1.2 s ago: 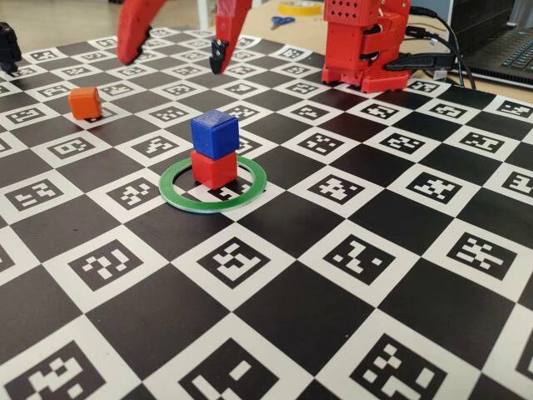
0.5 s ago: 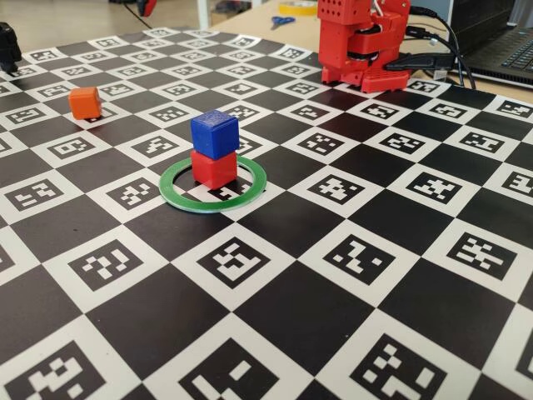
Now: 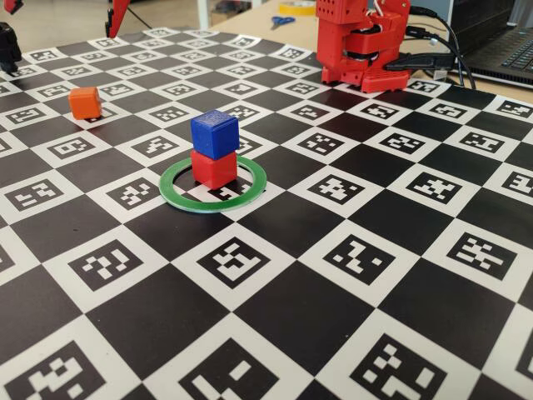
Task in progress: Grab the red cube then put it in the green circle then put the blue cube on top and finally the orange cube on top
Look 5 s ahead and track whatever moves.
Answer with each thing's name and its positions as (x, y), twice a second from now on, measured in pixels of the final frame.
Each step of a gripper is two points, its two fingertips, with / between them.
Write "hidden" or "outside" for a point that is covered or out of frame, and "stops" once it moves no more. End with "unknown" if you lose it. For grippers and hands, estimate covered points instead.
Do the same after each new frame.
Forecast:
orange cube: (85, 103) (85, 103) (85, 103) (85, 103) (85, 103) (91, 102) (112, 60) (134, 18) (170, 1) (196, 25) (216, 60)
red robot gripper: (12, 13)/(111, 38) (13, 59)/(105, 72) (20, 84)/(108, 95) (31, 102)/(113, 109) (42, 105)/(112, 109) (72, 110)/(110, 110) (90, 69)/(133, 69) (108, 27)/(156, 29) (136, 7)/(190, 10) outside (193, 76)/(238, 64)

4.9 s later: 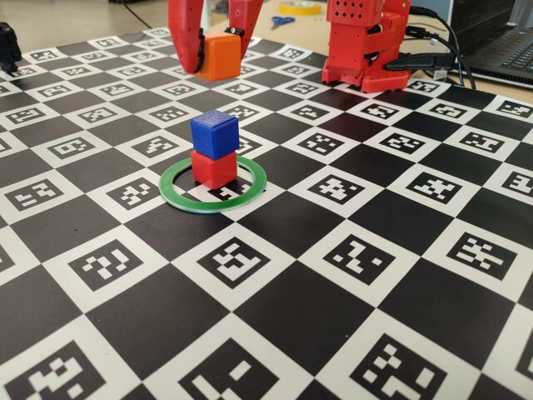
orange cube: (217, 57) (215, 74) (213, 92) (212, 99) stops
red robot gripper: (193, 72)/(238, 61) (193, 91)/(236, 78) (192, 110)/(234, 95) (192, 88)/(239, 79) (192, 39)/(249, 40) (192, 0)/(257, 9) outside (267, 33)/(265, 31) (273, 72)/(270, 70) (288, 97)/(283, 96) (290, 98)/(285, 98)

